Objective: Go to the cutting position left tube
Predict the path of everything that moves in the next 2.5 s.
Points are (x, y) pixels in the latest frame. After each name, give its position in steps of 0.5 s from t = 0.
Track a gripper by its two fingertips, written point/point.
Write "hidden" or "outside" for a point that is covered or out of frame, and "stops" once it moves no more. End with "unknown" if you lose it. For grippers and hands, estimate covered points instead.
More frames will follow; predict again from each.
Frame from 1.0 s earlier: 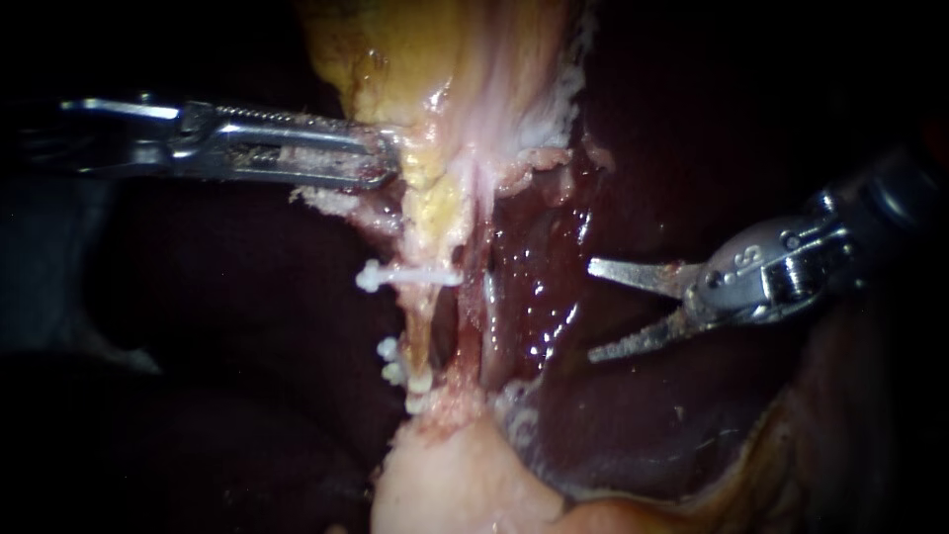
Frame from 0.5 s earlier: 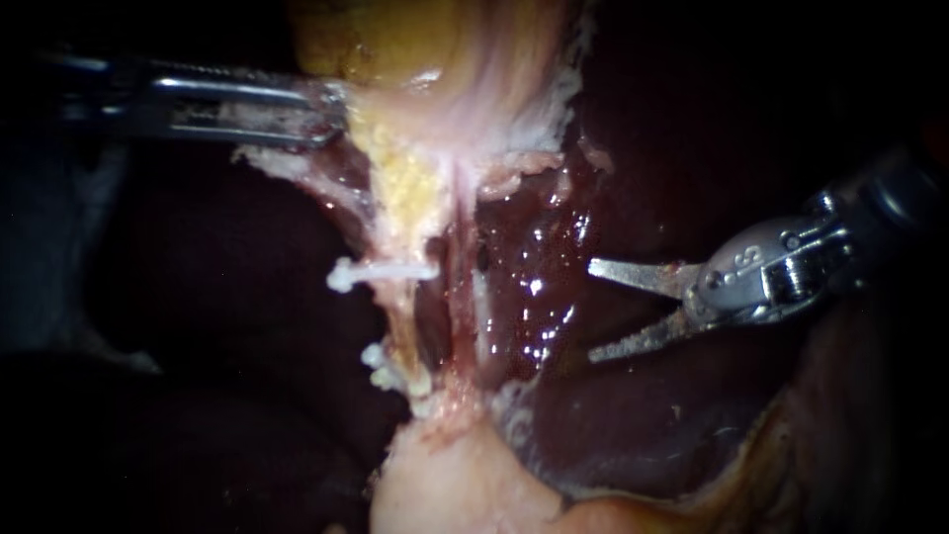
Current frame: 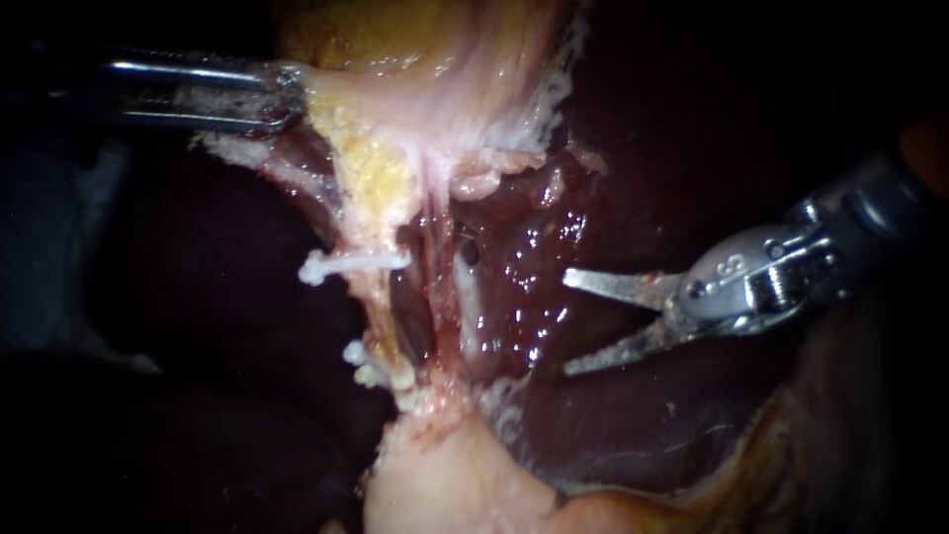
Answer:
yellowish tube with white clips: (377, 292) (377, 292) (377, 292) (377, 292) (358, 299) (347, 302)
right gripper: (565, 277)/(565, 368) (424, 310)/(415, 402) (409, 289)/(396, 374) (374, 291)/(353, 362) (296, 296)/(286, 373) (256, 295)/(249, 377)

